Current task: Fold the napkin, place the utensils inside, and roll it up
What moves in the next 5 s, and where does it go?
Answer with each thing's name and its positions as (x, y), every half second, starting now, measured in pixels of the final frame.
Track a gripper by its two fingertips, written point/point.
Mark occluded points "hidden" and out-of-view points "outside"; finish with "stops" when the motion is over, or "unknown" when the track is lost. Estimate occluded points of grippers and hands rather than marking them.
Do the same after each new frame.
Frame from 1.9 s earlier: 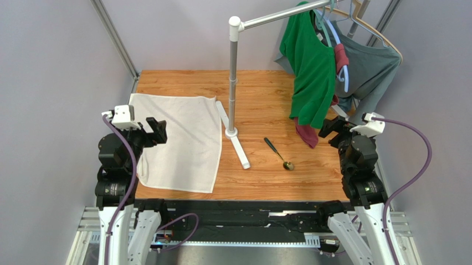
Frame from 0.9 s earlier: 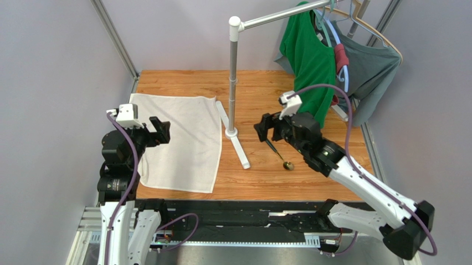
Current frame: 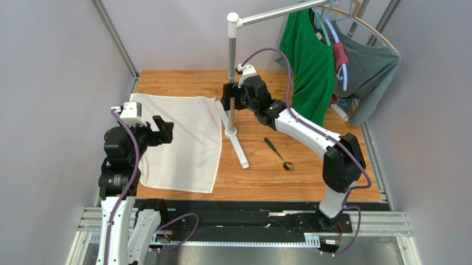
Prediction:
white clothes rack with hanging shirts: (308, 73) (305, 70) (304, 66) stops
robot's left gripper: (151, 123)/(172, 122) (154, 123)/(174, 122) (156, 124)/(176, 123) (175, 135)/(191, 130) (159, 145)/(173, 132) (146, 158)/(157, 142) (140, 171)/(146, 152) (129, 185)/(132, 164) (130, 170)/(136, 151) (133, 164)/(141, 146) (132, 118)/(149, 107)
robot's right gripper: (223, 100)/(241, 96) (220, 88)/(238, 85) (219, 73)/(238, 72) (218, 72)/(237, 69) (209, 104)/(227, 97) (205, 124)/(221, 118) (201, 134)/(216, 128) (199, 139)/(213, 133) (198, 144)/(212, 139) (201, 149)/(216, 144) (200, 103)/(215, 96)

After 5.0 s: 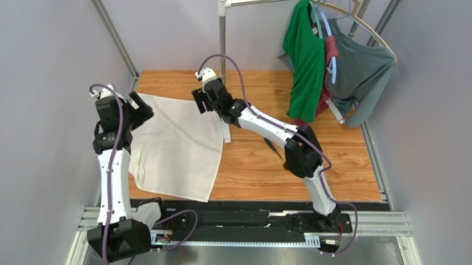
robot's left gripper: (134, 119)/(150, 108) (131, 134)/(148, 123) (123, 155)/(134, 146) (128, 159)/(136, 153) (133, 157)/(141, 153) (136, 157)/(140, 155) (136, 156)/(136, 156) (121, 156)/(121, 156) (120, 157)/(120, 157) (128, 148)/(128, 148) (135, 143)/(135, 143)
robot's right gripper: (201, 103)/(216, 95) (212, 119)/(223, 113) (210, 128)/(222, 124) (204, 132)/(216, 127) (203, 132)/(215, 127) (202, 133)/(214, 127) (200, 134)/(213, 128) (200, 135)/(212, 129) (201, 136)/(213, 130) (204, 137)/(217, 131) (205, 137)/(218, 131)

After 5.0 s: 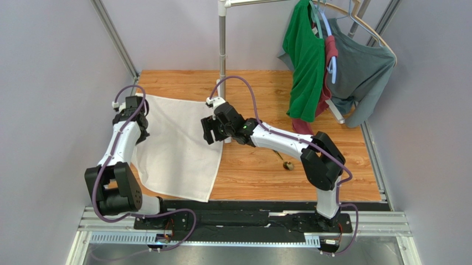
white cloth napkin: (177, 147) (180, 142) (183, 138) (187, 135) (191, 132) (192, 131) (192, 131) (192, 131) (192, 131) (192, 131) (185, 137)
robot's left gripper: (135, 143)/(135, 143) (161, 123)/(161, 123) (183, 109)/(183, 109) (202, 102)/(202, 102) (210, 97)/(210, 97) (202, 102)/(218, 99) (168, 126)/(183, 119) (166, 138)/(174, 133) (166, 142)/(172, 137) (171, 136)/(171, 136) (164, 142)/(164, 142)
robot's right gripper: (205, 137)/(218, 131) (218, 134)/(232, 128) (243, 131)/(259, 127) (250, 134)/(266, 130) (251, 134)/(267, 130) (251, 133)/(267, 130) (247, 135)/(264, 131) stops

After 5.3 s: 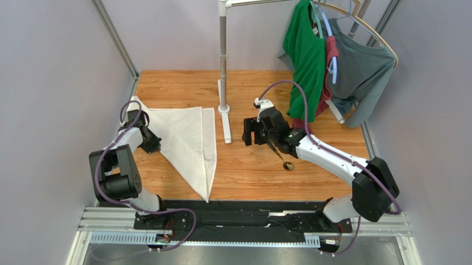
robot's left gripper: (159, 149)/(159, 149) (156, 153)/(156, 153) (155, 154)/(155, 154) (152, 154)/(152, 154) (153, 159)/(153, 159) (145, 156)/(146, 155) (131, 149)/(147, 134) (133, 140)/(150, 128) (136, 139)/(152, 128) stops
robot's right gripper: (243, 138)/(258, 134) (210, 137)/(224, 131) (192, 139)/(205, 133) (197, 135)/(210, 130) (198, 133)/(212, 129) (193, 137)/(207, 132) (181, 118)/(195, 113) (190, 119)/(201, 116) (186, 116)/(195, 114) (185, 119)/(194, 118) (188, 118)/(192, 118)

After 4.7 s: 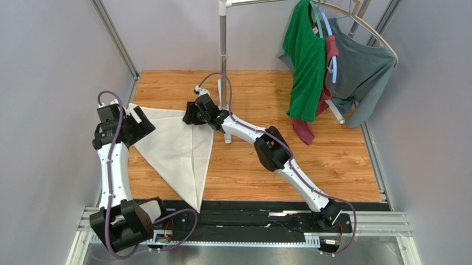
robot's right gripper: (185, 119)/(194, 118) (191, 118)/(193, 118) (195, 118)/(195, 118) (195, 112)/(195, 112) (202, 110)/(202, 110) (208, 112)/(208, 112) (213, 112)/(213, 112) (215, 111)/(215, 111) (219, 113)/(219, 113) stops

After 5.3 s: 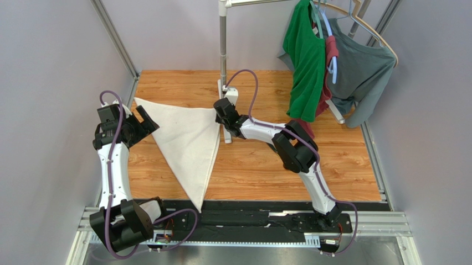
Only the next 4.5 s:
robot's left gripper: (142, 137)/(158, 126) (142, 137)/(158, 126) (142, 138)/(158, 127) (136, 145)/(150, 134) (147, 148)/(152, 141) (156, 152)/(160, 147) (157, 150)/(161, 145) (158, 147)/(161, 143) (161, 145)/(161, 145) (154, 153)/(154, 153)
robot's right gripper: (221, 112)/(221, 112) (218, 107)/(218, 107) (217, 108)/(219, 108) (214, 117)/(226, 117) stops

